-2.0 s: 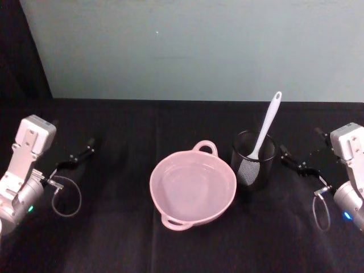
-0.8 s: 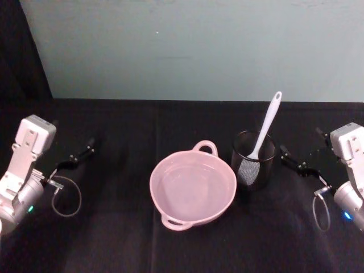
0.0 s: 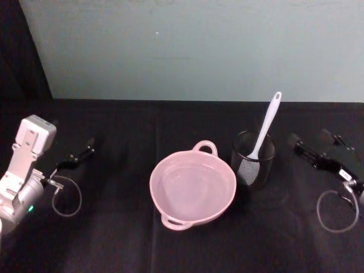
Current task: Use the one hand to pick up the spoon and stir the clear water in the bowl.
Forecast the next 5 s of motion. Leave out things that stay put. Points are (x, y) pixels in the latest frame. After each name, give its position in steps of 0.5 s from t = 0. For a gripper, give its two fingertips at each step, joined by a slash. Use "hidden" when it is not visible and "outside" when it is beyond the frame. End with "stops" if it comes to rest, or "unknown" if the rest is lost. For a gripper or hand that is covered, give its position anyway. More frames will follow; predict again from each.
light gray spatula spoon: (260, 140) (260, 140) (260, 140) (260, 140) (260, 140) (264, 137) (265, 117) (267, 104) stops
robot's right gripper: (290, 140)/(319, 135) (268, 124)/(287, 127) (261, 106)/(276, 110) (263, 106)/(274, 109) (268, 111)/(272, 112) (273, 109)/(275, 108) (272, 92)/(275, 90) (275, 78)/(278, 76) stops

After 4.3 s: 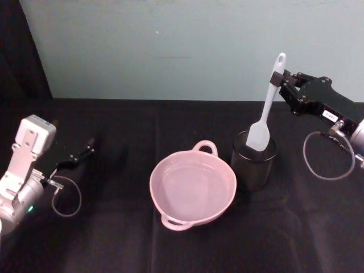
light gray spatula spoon: (267, 105) (267, 105) (267, 105) (267, 105) (267, 105) (256, 108) (235, 126) (211, 153) (191, 166) (187, 154) (199, 142)
robot's right gripper: (274, 79)/(278, 77) (274, 80)/(278, 77) (274, 80)/(278, 77) (274, 80)/(278, 77) (274, 80)/(278, 77) (270, 81)/(273, 78) (231, 105)/(234, 102) (209, 142)/(212, 138) (194, 146)/(196, 143) (180, 132)/(183, 129) (208, 116)/(211, 113)

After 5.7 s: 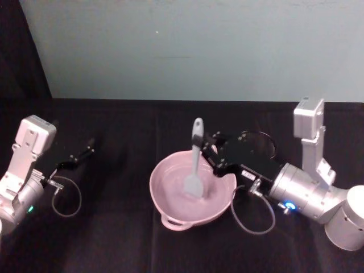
light gray spatula spoon: (195, 160) (176, 162) (195, 143) (196, 144) (186, 151) (183, 153) (205, 139) (194, 159) (190, 163) (197, 151) (203, 153)
robot's right gripper: (195, 141)/(198, 138) (177, 140)/(180, 137) (197, 121)/(200, 119) (205, 128)/(208, 125) (182, 144)/(186, 140) (186, 129)/(189, 127) (210, 118)/(214, 115) (199, 138)/(202, 135) (183, 147)/(186, 144) (192, 127)/(195, 124) (213, 130)/(217, 128)

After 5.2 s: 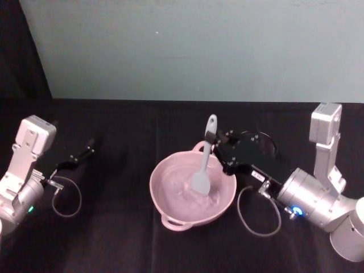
light gray spatula spoon: (205, 158) (179, 169) (192, 163) (204, 156) (191, 157) (172, 159) (191, 148) (199, 155) (185, 166) (171, 164) (188, 150)
robot's right gripper: (208, 137)/(211, 134) (180, 149)/(183, 145) (190, 128)/(193, 126) (210, 132)/(213, 129) (187, 150)/(190, 147) (173, 138)/(176, 135) (195, 124)/(198, 121) (206, 132)/(209, 129) (178, 155)/(181, 151) (169, 143)/(172, 139) (196, 123)/(199, 121)

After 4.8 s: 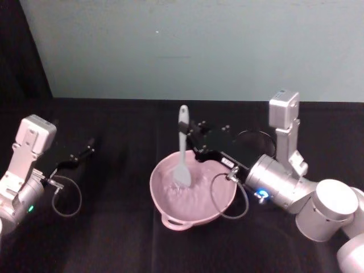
light gray spatula spoon: (183, 149) (195, 151) (187, 162) (185, 151) (208, 122) (231, 105) (245, 109) (260, 113) (264, 128) (266, 133) (263, 136)
robot's right gripper: (182, 127)/(186, 125) (205, 127)/(208, 124) (183, 146)/(187, 142) (184, 133)/(187, 130) (213, 93)/(217, 90) (243, 73)/(246, 71) (266, 71)/(270, 69) (267, 88)/(270, 86) (274, 102)/(277, 101) (276, 107)/(279, 107) (273, 111)/(276, 110)

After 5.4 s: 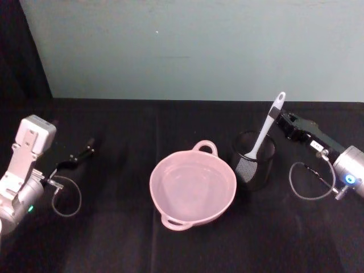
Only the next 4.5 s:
robot's right gripper: (273, 114)/(275, 113) (269, 119)/(279, 118) (269, 124)/(287, 123) (294, 130)/(321, 122) (296, 142)/(328, 126) (284, 146)/(314, 131) (283, 154)/(313, 138) stops

